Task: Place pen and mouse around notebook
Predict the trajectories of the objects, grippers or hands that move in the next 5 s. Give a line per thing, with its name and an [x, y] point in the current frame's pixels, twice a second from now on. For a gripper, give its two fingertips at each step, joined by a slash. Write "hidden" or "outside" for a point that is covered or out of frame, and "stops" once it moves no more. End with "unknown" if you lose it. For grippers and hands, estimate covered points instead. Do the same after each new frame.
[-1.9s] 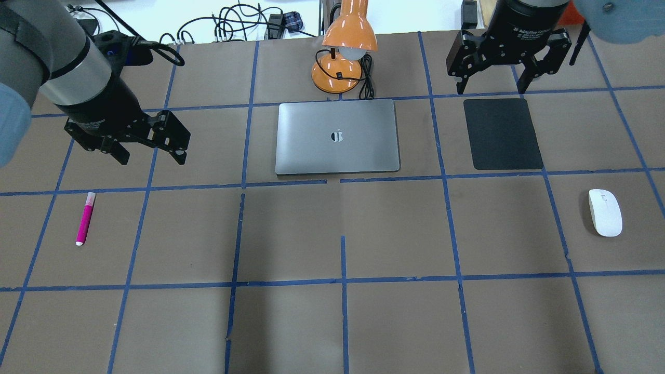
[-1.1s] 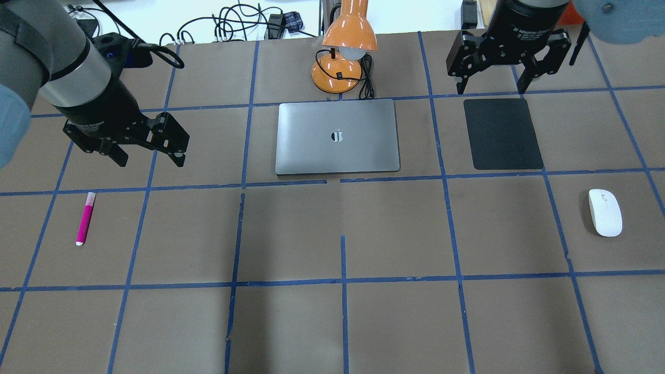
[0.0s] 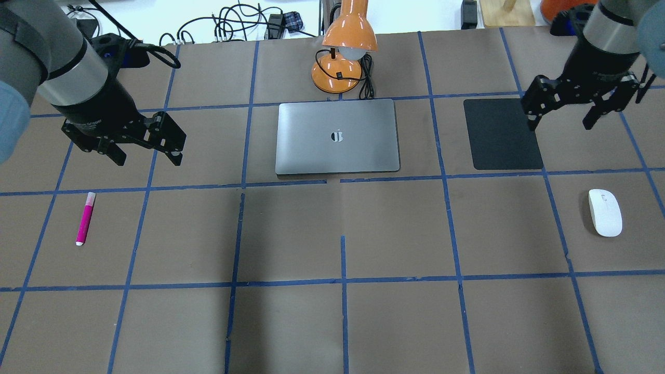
white computer mouse: [605, 212] [605, 212] [605, 212] [605, 212] [605, 212] [608, 204] [613, 193] [616, 185] [554, 145] [515, 130] [503, 133]
robot's left gripper: [126, 162]/[177, 161] [76, 166]/[126, 161] [25, 177]/[69, 173] [40, 190]/[79, 188] [51, 206]/[87, 201] [61, 208]/[95, 204] [65, 210]/[100, 206] [73, 212]/[99, 210] [79, 214]/[98, 213] [86, 216]/[94, 215] [85, 215]/[91, 214]
robot's right gripper: [531, 128]/[583, 127] [570, 173]/[616, 173] [582, 203]/[625, 201] [588, 211]/[628, 208] [583, 216]/[622, 212] [586, 217]/[618, 214] [593, 215]/[619, 212] [593, 175]/[621, 170] [521, 133]/[547, 130] [495, 132]/[519, 130] [490, 136]/[516, 134]

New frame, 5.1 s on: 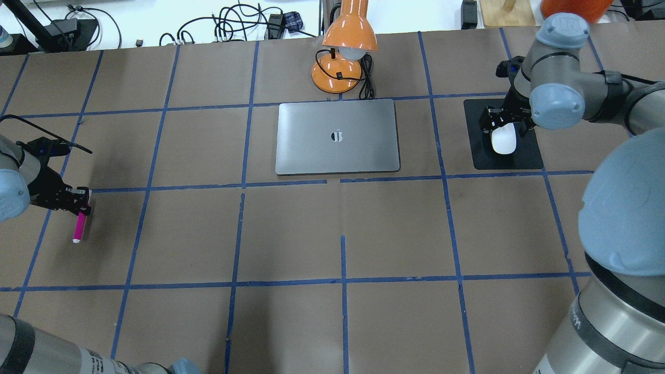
pink marker pen: [82, 215] [74, 200] [83, 184] [121, 168] [169, 161] [204, 161] [239, 163] [267, 171] [307, 186] [327, 196] [338, 198]
robot's left gripper: [82, 213]/[89, 213] [67, 201]/[74, 200] [82, 177]/[90, 176] [118, 162]/[126, 160] [164, 156]/[172, 153] [198, 158]/[204, 154] [232, 163]/[238, 158] [271, 175]/[275, 170] [303, 190]/[306, 184] [322, 201]/[323, 195] [332, 202]/[333, 196]
robot's right gripper: [489, 135]/[518, 134] [490, 114]/[527, 111] [448, 105]/[494, 101] [450, 107]/[505, 102] [446, 109]/[500, 105] [443, 110]/[496, 106] [445, 108]/[498, 104] [448, 108]/[501, 103] stops

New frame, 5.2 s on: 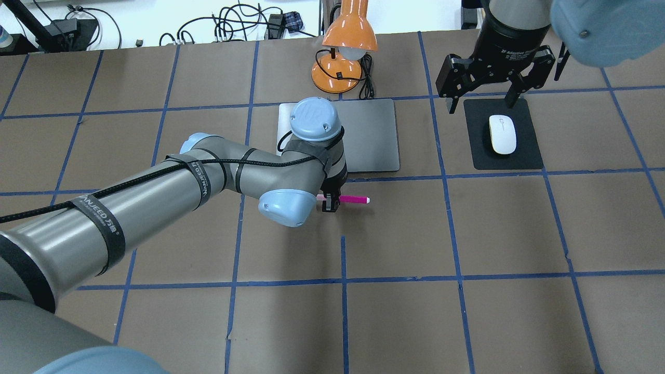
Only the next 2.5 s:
robot's left gripper: [334, 203]/[335, 197] [333, 209]/[337, 188] [309, 195]/[331, 166] [263, 166]/[299, 147] [196, 134]/[240, 124] [171, 132]/[219, 125]

